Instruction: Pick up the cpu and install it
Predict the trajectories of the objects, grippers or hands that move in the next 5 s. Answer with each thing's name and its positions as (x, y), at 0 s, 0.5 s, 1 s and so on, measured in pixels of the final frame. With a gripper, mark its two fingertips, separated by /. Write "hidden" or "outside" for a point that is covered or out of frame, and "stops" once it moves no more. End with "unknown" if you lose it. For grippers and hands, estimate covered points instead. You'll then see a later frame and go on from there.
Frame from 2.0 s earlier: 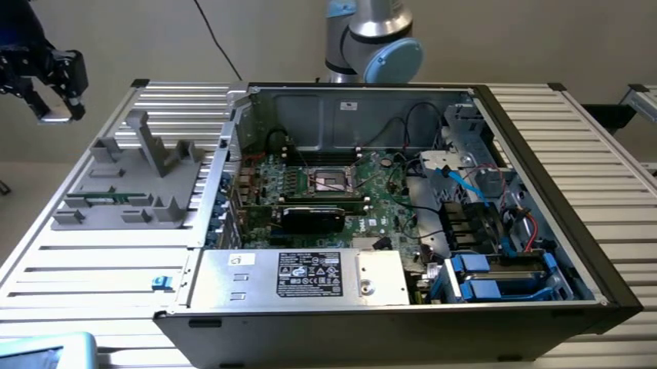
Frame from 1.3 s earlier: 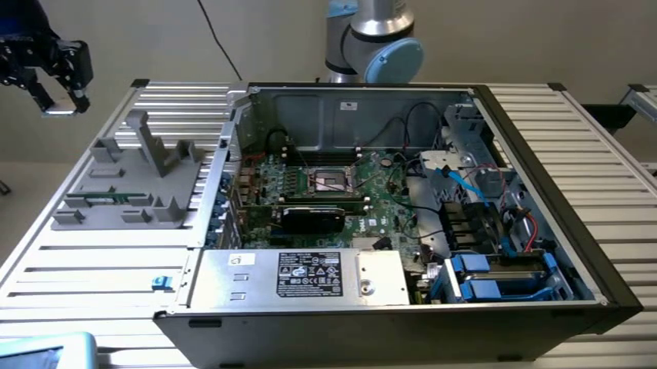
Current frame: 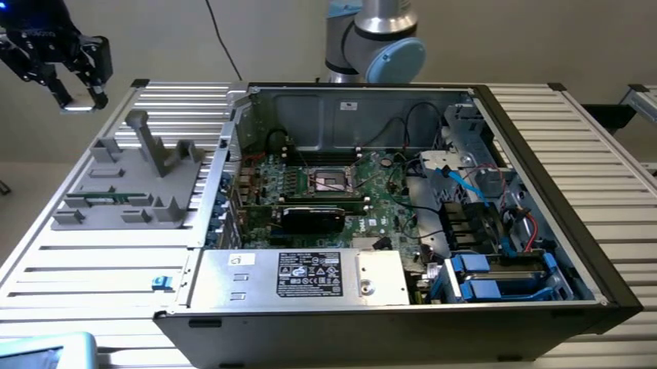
silver square CPU: (79, 105) (89, 104) (100, 103) (107, 97) (116, 91) (130, 89) (144, 88) (158, 87) (172, 86) (187, 86) (201, 85)
gripper: (101, 105)/(70, 104) (111, 105)/(80, 104) (123, 104)/(91, 103) (126, 97)/(94, 96) (138, 92)/(106, 91) (152, 90)/(119, 89) (165, 89)/(133, 88) (179, 88)/(147, 87) (194, 88)/(162, 87) (208, 88)/(176, 87) (222, 88)/(190, 87)

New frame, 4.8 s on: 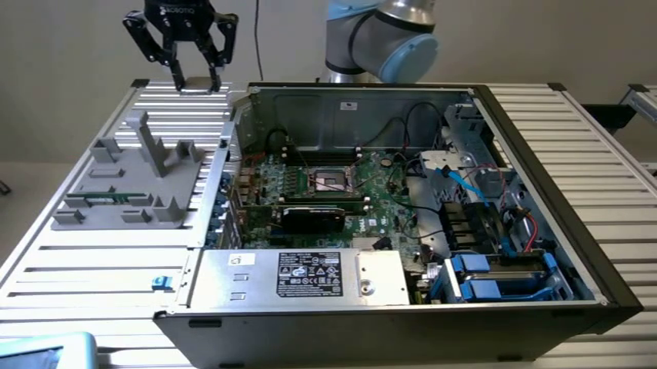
silver square CPU: (196, 85) (210, 85) (222, 85) (232, 86) (240, 87) (245, 89) (249, 93) (256, 96) (262, 100) (268, 105) (275, 111)
gripper: (216, 88)/(185, 87) (230, 88)/(198, 87) (242, 88)/(211, 87) (251, 88)/(220, 87) (258, 89)/(226, 88) (262, 91)/(231, 90) (266, 95)/(235, 94) (272, 99)/(241, 98) (278, 102)/(247, 101) (284, 107)/(254, 106) (290, 112)/(260, 111)

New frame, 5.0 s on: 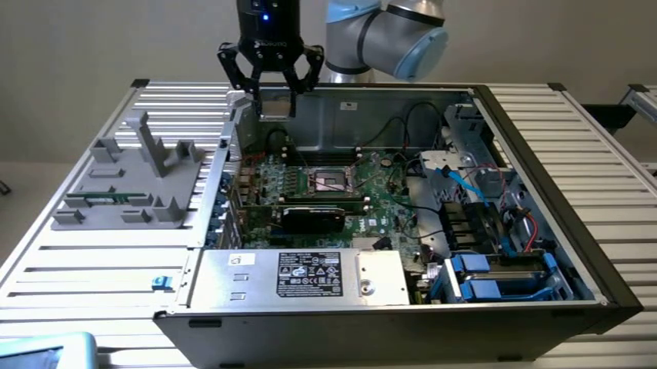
silver square CPU: (275, 111) (283, 116) (291, 120) (301, 123) (311, 127) (321, 130) (327, 133) (329, 135) (331, 138) (332, 141) (333, 145)
gripper: (290, 112)/(260, 111) (297, 117)/(267, 117) (305, 122)/(276, 121) (315, 126)/(286, 125) (326, 129)/(297, 129) (337, 132)/(308, 131) (344, 135)/(316, 134) (345, 137)/(317, 137) (345, 139)/(317, 139) (345, 143)/(318, 142) (345, 146)/(318, 145)

